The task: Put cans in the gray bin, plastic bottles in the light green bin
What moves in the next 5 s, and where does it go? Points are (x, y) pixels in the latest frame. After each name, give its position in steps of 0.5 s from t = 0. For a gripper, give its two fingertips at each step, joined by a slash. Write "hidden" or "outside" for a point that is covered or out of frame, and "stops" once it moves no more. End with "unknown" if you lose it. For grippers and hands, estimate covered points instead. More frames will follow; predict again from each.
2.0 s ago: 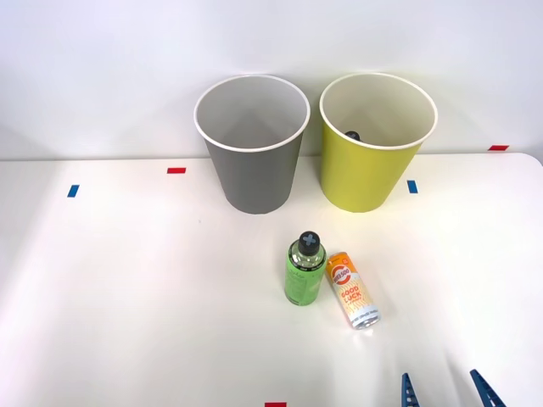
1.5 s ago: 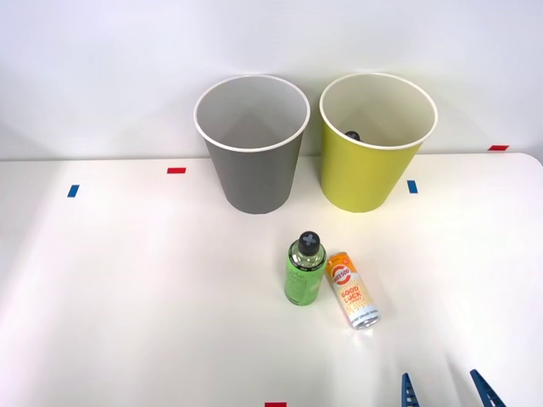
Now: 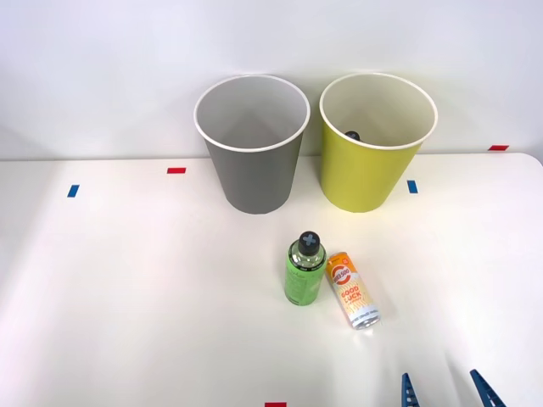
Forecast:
robot's right gripper: (409, 378)/(472, 375) (409, 378)/(472, 375) (409, 378)/(472, 375) (409, 380)/(472, 374) (391, 347)/(449, 338) (379, 324)/(434, 317) (363, 327)/(419, 316) (351, 315)/(406, 307) (341, 299)/(393, 291) (333, 286)/(383, 281) (325, 284)/(374, 279)

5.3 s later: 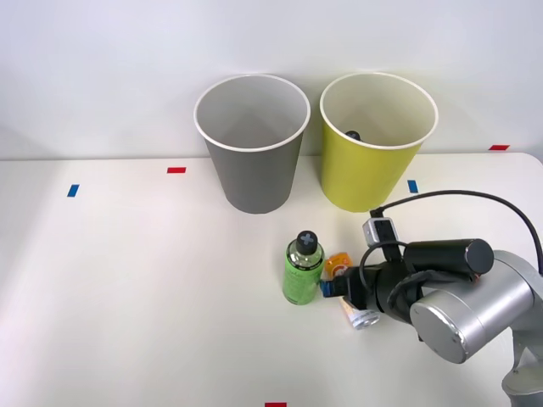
orange and white drink can: (352, 291) (352, 291) (352, 291) (358, 290) (363, 289) (364, 267) (364, 242) (369, 201) (376, 155) (347, 84) (292, 52)
robot's right gripper: (324, 282)/(372, 277) (326, 284)/(374, 277) (326, 284)/(375, 276) (324, 285)/(371, 277) (343, 278)/(362, 275) (353, 274)/(355, 273) (348, 229)/(350, 229) (363, 198)/(365, 198) (370, 138)/(372, 138) (337, 52)/(339, 52) (278, 23)/(280, 23)

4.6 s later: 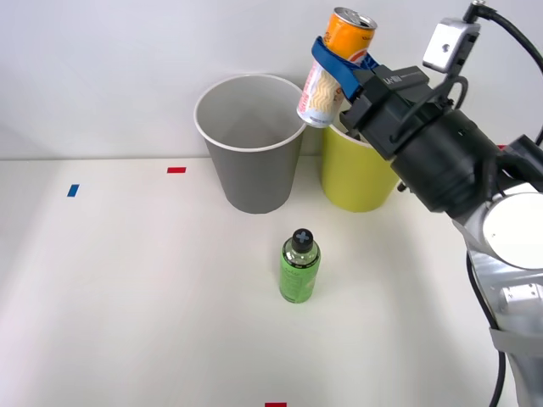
orange and white drink can: (337, 67) (284, 51) (274, 59) hidden hidden hidden hidden hidden hidden hidden hidden
robot's right gripper: (325, 38)/(327, 38) (273, 24)/(275, 24) (259, 40)/(273, 37) (232, 55)/(284, 39) (245, 61)/(295, 34) (319, 105)/(365, 76) (370, 174)/(417, 155) (399, 228)/(449, 218) (396, 234)/(451, 225) (403, 239)/(462, 227) (405, 225)/(463, 228)

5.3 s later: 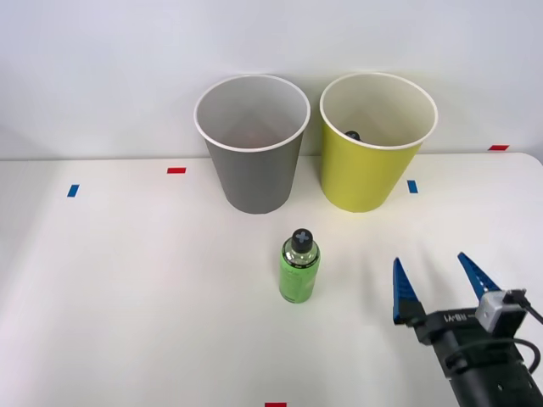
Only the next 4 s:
robot's right gripper: (399, 252)/(457, 250) (411, 319)/(478, 310) (391, 367)/(459, 357) (386, 382)/(455, 372) stops

